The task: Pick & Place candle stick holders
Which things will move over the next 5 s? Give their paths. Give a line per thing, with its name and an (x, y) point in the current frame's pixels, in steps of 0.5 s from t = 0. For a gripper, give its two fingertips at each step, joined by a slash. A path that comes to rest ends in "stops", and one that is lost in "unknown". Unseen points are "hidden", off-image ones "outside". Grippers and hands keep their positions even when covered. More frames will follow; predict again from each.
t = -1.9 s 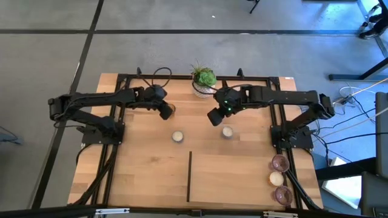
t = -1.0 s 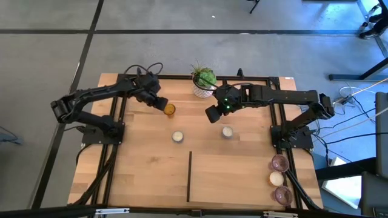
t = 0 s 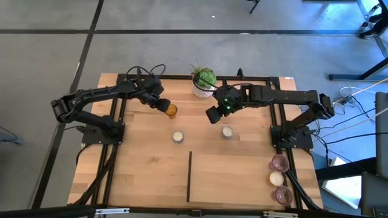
amber glass candle holder: (171, 111) (171, 111) (170, 111) (168, 113) (170, 108) (172, 123) (184, 153) (197, 168) (198, 168) (199, 173) (198, 173)
robot's left gripper: (165, 108)/(168, 109) (164, 108)/(167, 109) (166, 110)/(169, 111) (166, 112)/(166, 112) (168, 105)/(169, 106) (170, 116)/(170, 116) (190, 149)/(190, 149) (196, 165)/(196, 166) (198, 159)/(199, 160) (197, 171)/(197, 171) (198, 166)/(198, 167)
robot's right gripper: (208, 115)/(212, 113) (208, 115)/(212, 113) (209, 115)/(212, 113) (209, 116)/(213, 113) (210, 116)/(213, 113) (213, 119)/(217, 117) (223, 141)/(226, 137) (234, 138)/(236, 135) (244, 147)/(245, 143) (248, 149)/(249, 146) (248, 150)/(249, 147)

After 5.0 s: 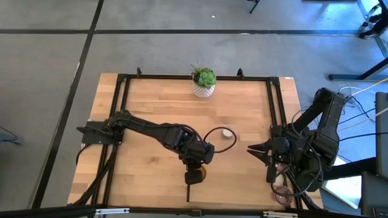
robot's left gripper: (198, 166)/(198, 167) (198, 167)/(198, 168) (199, 169)/(199, 170) (199, 168)/(199, 170) (199, 169)/(199, 170) (198, 168)/(199, 172) (199, 167)/(199, 171) (198, 165)/(199, 170) (196, 161)/(197, 167) (203, 152)/(204, 155) (204, 158)/(204, 158)

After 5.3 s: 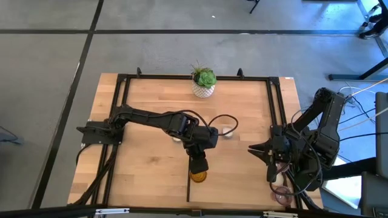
robot's left gripper: (202, 162)/(202, 162) (201, 166)/(201, 166) (201, 143)/(201, 144) (196, 128)/(196, 128) (192, 124)/(192, 124) (192, 128)/(192, 128) (187, 155)/(187, 155) (191, 133)/(191, 133) (184, 131)/(184, 131) (172, 120)/(172, 120) (170, 126)/(171, 130)
robot's right gripper: (248, 150)/(249, 147) (248, 150)/(249, 147) (248, 150)/(249, 147) (246, 144)/(247, 141) (245, 134)/(245, 131) (244, 134)/(245, 131) (244, 135)/(245, 132) (238, 134)/(239, 131) (232, 127)/(233, 124) (226, 109)/(228, 106) (218, 107)/(220, 105)

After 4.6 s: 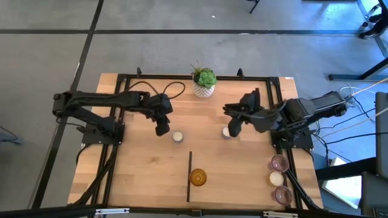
blue-gray holder with white candle: (178, 137) (178, 137) (178, 137) (177, 137) (177, 137) (177, 137) (176, 137) (174, 136) (173, 133) (179, 124) (191, 127)
robot's left gripper: (170, 122)/(170, 122) (171, 127)/(171, 131) (177, 125)/(178, 129) (175, 131)/(176, 135) (176, 129)/(176, 133) (175, 129)/(176, 132) (173, 130)/(173, 134) (172, 131)/(172, 133) (170, 130)/(170, 130) (175, 117)/(175, 117) (190, 119)/(190, 119)
robot's right gripper: (224, 108)/(226, 105) (218, 107)/(220, 105) (217, 106)/(219, 104) (217, 106)/(219, 104) (217, 106)/(219, 104) (217, 106)/(219, 104) (216, 112)/(218, 110) (215, 112)/(217, 110) (213, 112)/(215, 110) (213, 118)/(215, 115) (236, 119)/(237, 118)

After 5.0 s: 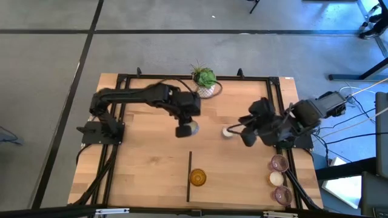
blue-gray holder with white candle: (192, 128) (210, 142) (215, 154) (218, 160) (215, 163) (221, 160) (217, 166) (213, 164) (212, 164) (211, 166) (210, 167)
robot's left gripper: (191, 121)/(191, 121) (210, 136)/(210, 136) (215, 146)/(215, 146) (218, 153)/(218, 153) (215, 152)/(215, 152) (219, 151)/(219, 151) (216, 159)/(216, 159) (212, 155)/(212, 155) (211, 158)/(211, 158) stops
robot's right gripper: (238, 120)/(239, 118) (252, 140)/(253, 139) (253, 153)/(253, 151) (238, 164)/(234, 156) (235, 172)/(230, 163) (238, 169)/(236, 160) (236, 167)/(236, 158) (226, 161)/(231, 155) (232, 166)/(237, 160) (231, 162)/(236, 156) (228, 159)/(234, 154)

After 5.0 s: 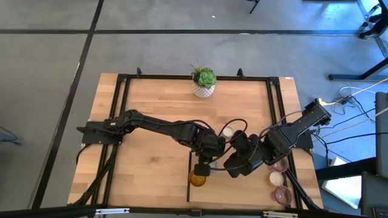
robot's left gripper: (211, 159)/(211, 159) (211, 160)/(211, 160) (211, 160)/(211, 160) (212, 157)/(212, 161) (215, 149)/(214, 153) (197, 125)/(198, 129) (193, 128)/(194, 131) stops
robot's right gripper: (228, 159)/(234, 154) (228, 158)/(233, 153) (227, 157)/(233, 152) (227, 158)/(232, 152) (227, 160)/(232, 155) (217, 163)/(222, 158) (214, 162)/(219, 157) (214, 162)/(218, 158) (214, 162)/(218, 158) (213, 165)/(217, 162) (216, 169)/(219, 165)

